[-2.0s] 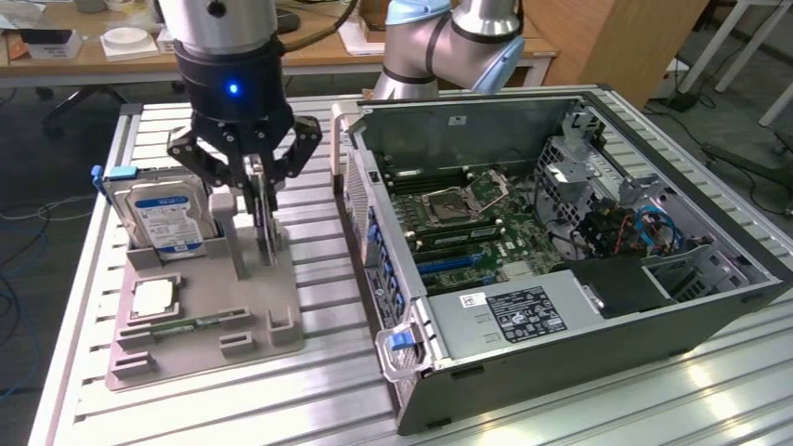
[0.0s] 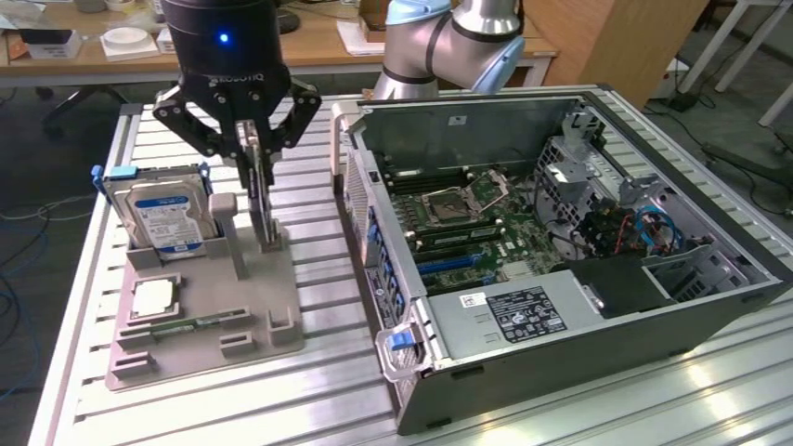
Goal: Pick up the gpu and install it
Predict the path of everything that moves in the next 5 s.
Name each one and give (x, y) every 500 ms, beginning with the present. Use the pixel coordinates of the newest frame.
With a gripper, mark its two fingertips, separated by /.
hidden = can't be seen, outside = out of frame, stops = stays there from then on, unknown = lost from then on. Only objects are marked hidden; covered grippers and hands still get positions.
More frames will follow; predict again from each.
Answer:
graphics card: (259, 195) (258, 190) (257, 186) (256, 182) (255, 178) (254, 174) (253, 170) (256, 167) (264, 166) (273, 164) (283, 164)
gripper: (268, 186)/(250, 188) (267, 184)/(249, 186) (267, 183)/(249, 185) (266, 180)/(248, 182) (266, 176)/(247, 179) (265, 171)/(246, 174) (264, 167)/(245, 170) (265, 167)/(246, 169) (273, 166)/(254, 169) (283, 165)/(264, 167) (292, 164)/(273, 166)

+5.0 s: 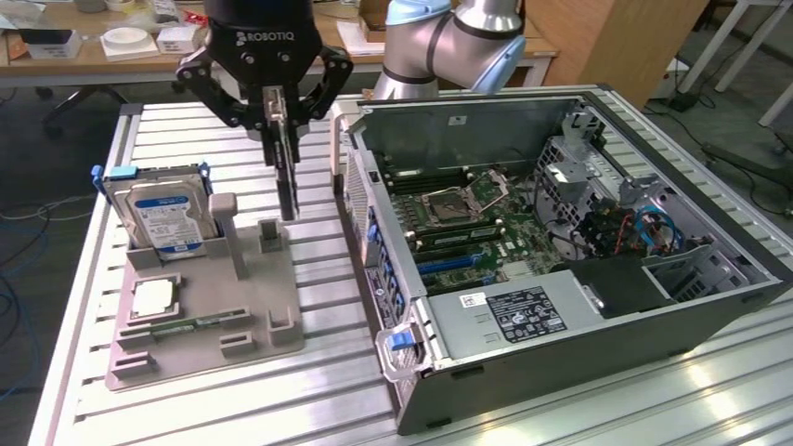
graphics card: (283, 164) (291, 163) (300, 161) (308, 160) (316, 159) (325, 159) (334, 158) (343, 157) (353, 157) (362, 156) (372, 155)
gripper: (292, 164)/(273, 166) (299, 163)/(281, 165) (307, 163)/(288, 165) (314, 162)/(296, 164) (320, 161)/(303, 163) (329, 160)/(311, 162) (336, 159)/(319, 161) (346, 158)/(328, 160) (355, 157)/(338, 159) (364, 156)/(347, 158) (372, 155)/(356, 157)

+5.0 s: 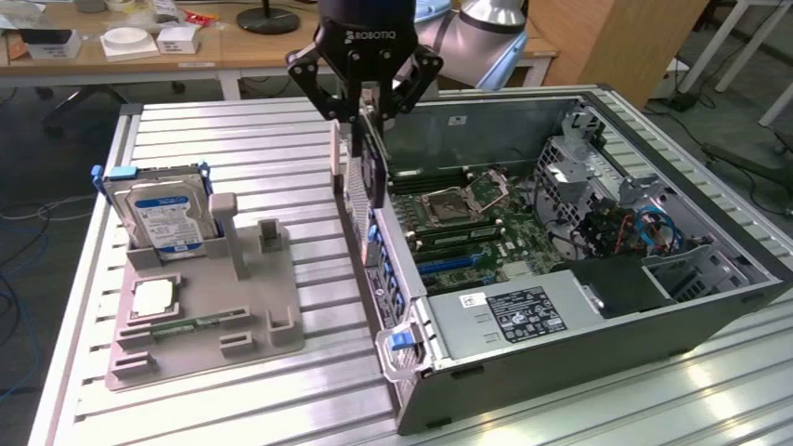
graphics card: (372, 155) (382, 153) (391, 152) (400, 151) (409, 151) (418, 150) (425, 149) (432, 149) (439, 148) (446, 147) (453, 147)
gripper: (372, 155)/(356, 157) (382, 154)/(365, 156) (391, 153)/(375, 155) (400, 153)/(384, 154) (407, 152)/(392, 154) (414, 151)/(399, 153) (421, 150)/(406, 152) (428, 150)/(412, 151) (434, 149)/(419, 151) (441, 148)/(426, 150) (447, 147)/(433, 149)

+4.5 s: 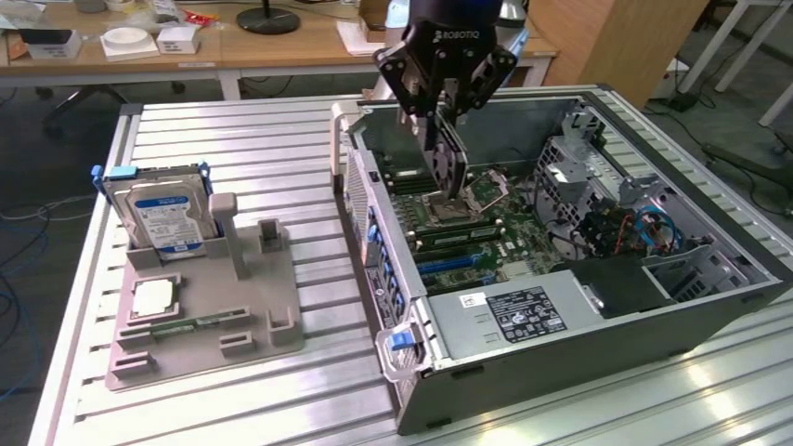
graphics card: (446, 147) (453, 147) (460, 146) (467, 146) (475, 145) (481, 144) (487, 144) (494, 143) (500, 143) (507, 141) (513, 141)
gripper: (441, 148)/(426, 150) (447, 147)/(433, 149) (454, 147)/(440, 148) (461, 146)/(446, 148) (467, 145)/(453, 147) (473, 145)/(459, 146) (479, 144)/(465, 146) (486, 144)/(471, 145) (492, 143)/(478, 144) (497, 142)/(483, 144) (504, 142)/(490, 143)

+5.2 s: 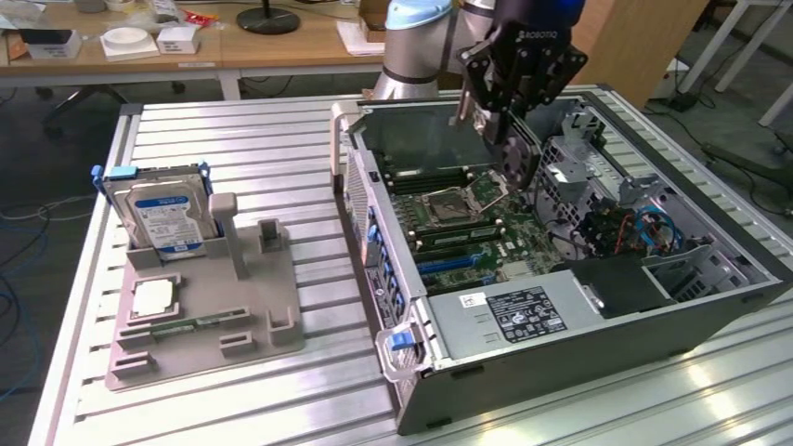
graphics card: (515, 141) (521, 140) (526, 140) stops
gripper: (507, 141)/(493, 143) (514, 141)/(500, 142) (519, 140)/(506, 141) (525, 139)/(511, 141) stops

